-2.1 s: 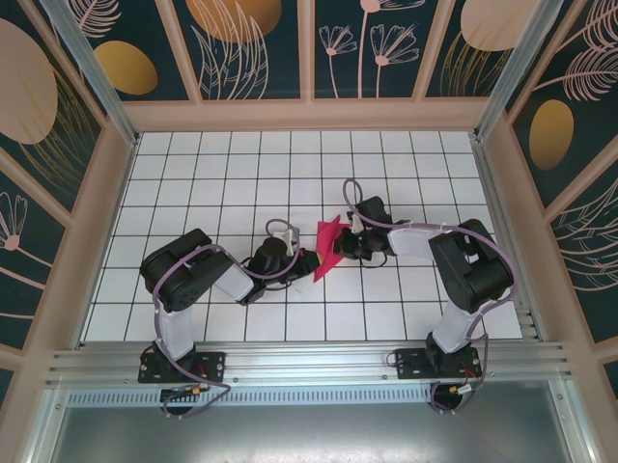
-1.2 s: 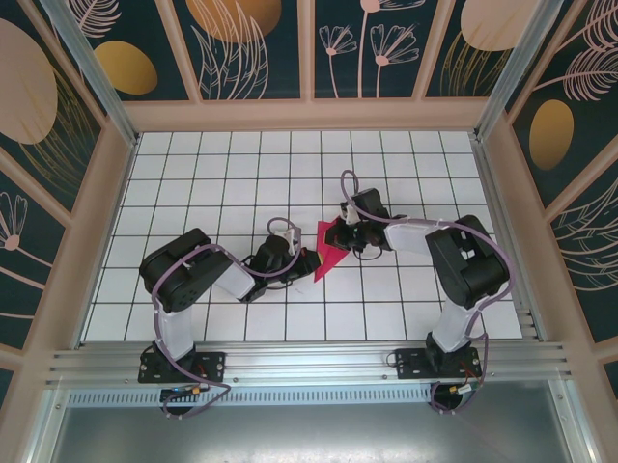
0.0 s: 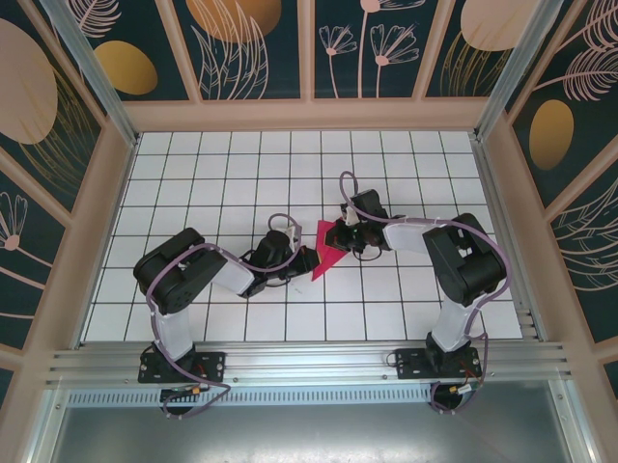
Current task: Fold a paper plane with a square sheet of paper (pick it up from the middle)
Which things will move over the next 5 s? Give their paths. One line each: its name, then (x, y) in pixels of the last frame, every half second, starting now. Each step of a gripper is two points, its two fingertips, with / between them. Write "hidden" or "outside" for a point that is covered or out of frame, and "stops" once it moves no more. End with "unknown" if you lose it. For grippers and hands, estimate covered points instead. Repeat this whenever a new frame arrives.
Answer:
robot's right gripper: (325, 242)/(326, 243) (326, 242)/(326, 242) (323, 241)/(324, 242) (323, 245)/(323, 245) (323, 245)/(323, 245) (323, 240)/(325, 240) (320, 249)/(321, 249) (321, 253)/(322, 253) (320, 255)/(321, 256) (320, 256)/(321, 256) (321, 263)/(322, 263)

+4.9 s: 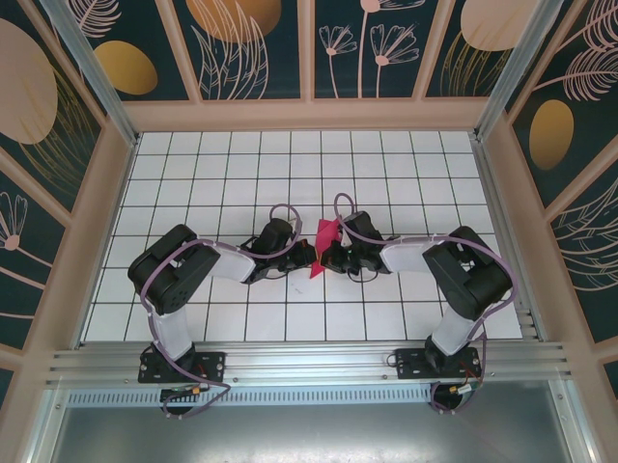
robot's right gripper: (322, 263)/(322, 263) (320, 260)/(320, 260) (320, 262)/(320, 262) (319, 263)/(320, 263) (318, 264)/(319, 264) (315, 268)/(316, 269) (315, 266)/(316, 266) (315, 268)/(315, 268) (313, 270)/(314, 270) stops

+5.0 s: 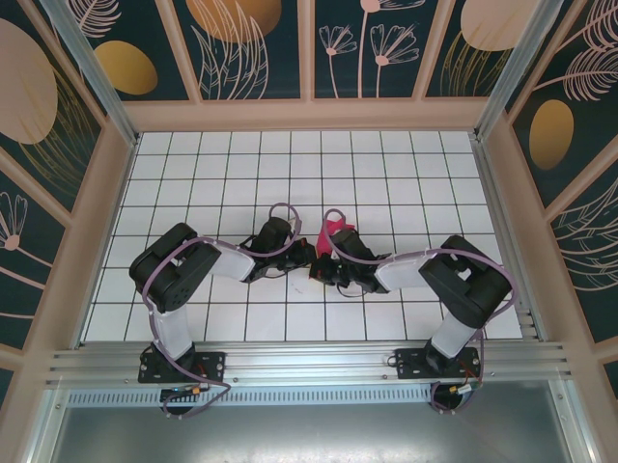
robot's left gripper: (316, 256)/(316, 256) (316, 256)/(316, 255) (316, 256)/(317, 256) (317, 256)/(317, 256) (317, 256)/(317, 255) (317, 256)/(317, 256) (317, 256)/(317, 255) (317, 255)/(317, 255) (316, 255)/(317, 255) (304, 251)/(306, 251) (318, 258)/(318, 258)
robot's right gripper: (311, 272)/(311, 272) (313, 269)/(314, 269) (333, 232)/(334, 232) (331, 239)/(331, 239) (335, 231)/(335, 231) (342, 223)/(342, 223) (343, 221)/(343, 221) (351, 213)/(352, 213) (332, 229)/(332, 230) stops

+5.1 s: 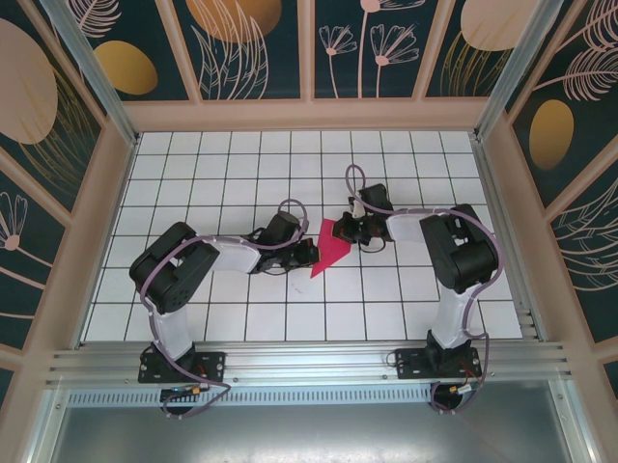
red folded paper: (332, 243) (332, 243) (332, 243) (331, 243) (330, 243) (327, 242) (324, 242) (335, 231) (336, 232) (318, 252) (314, 251)
robot's left gripper: (318, 258)/(318, 258) (318, 258)/(318, 258) (318, 258)/(319, 258) (318, 258)/(319, 258) (318, 258)/(319, 258) (319, 260)/(319, 260) (318, 262)/(319, 262) (311, 262)/(314, 260) (279, 242)/(284, 239) (255, 242)/(262, 238) (265, 252)/(273, 248)
robot's right gripper: (333, 234)/(333, 234) (343, 223)/(351, 226) (346, 235)/(354, 239) (339, 236)/(347, 240) (336, 238)/(344, 244) (329, 236)/(334, 240) (324, 240)/(328, 243) (330, 230)/(330, 230) (342, 221)/(342, 221) (308, 252)/(321, 246) (309, 243)/(325, 241)

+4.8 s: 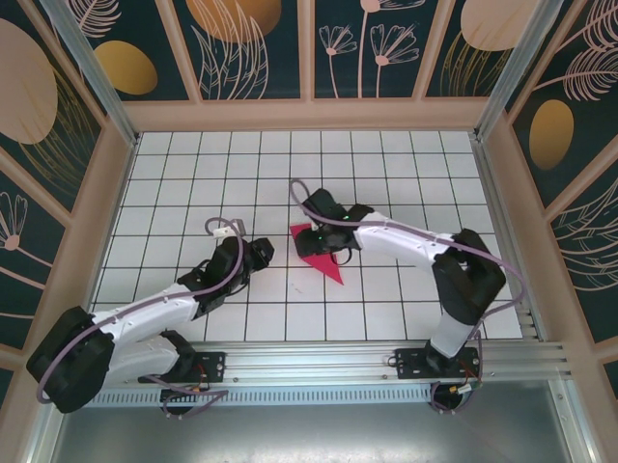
robot's left gripper: (260, 247)/(268, 243) (276, 253)/(284, 250) (287, 255)/(294, 253) (292, 259)/(303, 254) (297, 262)/(308, 255) (309, 256)/(312, 253) (311, 254)/(311, 254) (312, 252)/(312, 252) (314, 252)/(315, 252) (314, 252)/(315, 252) (294, 242)/(303, 233)
robot's right gripper: (302, 249)/(320, 245) (317, 256)/(318, 256) (327, 255)/(327, 255) (333, 256)/(333, 256) (334, 255)/(335, 256) (334, 255)/(335, 256) (333, 242)/(342, 242) (331, 271)/(338, 259) (329, 268)/(334, 257) (332, 264)/(333, 262) (317, 250)/(318, 249)

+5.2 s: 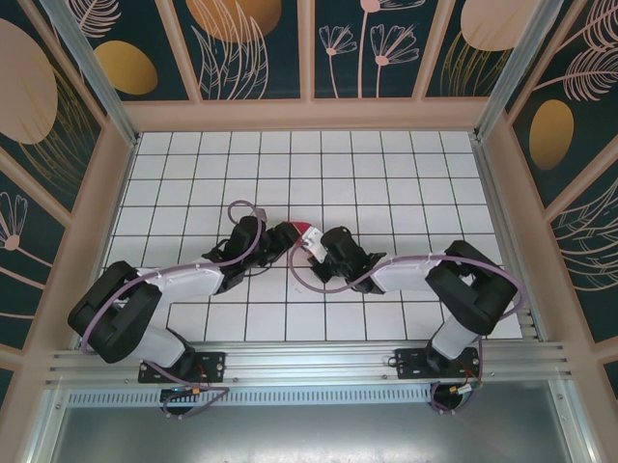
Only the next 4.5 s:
robot's left gripper: (288, 242)/(297, 232) (286, 252)/(297, 243) (295, 251)/(297, 250) (295, 248)/(297, 247) (295, 250)/(297, 248) (288, 248)/(299, 239) (290, 244)/(299, 237) (290, 246)/(303, 236) (297, 248)/(304, 243) (302, 245)/(303, 244)
robot's right gripper: (312, 255)/(312, 254) (310, 261)/(310, 261) (308, 269)/(313, 263) (306, 266)/(312, 258) (303, 261)/(305, 258) (311, 261)/(311, 261) (310, 253)/(311, 253) (310, 257)/(311, 257) stops

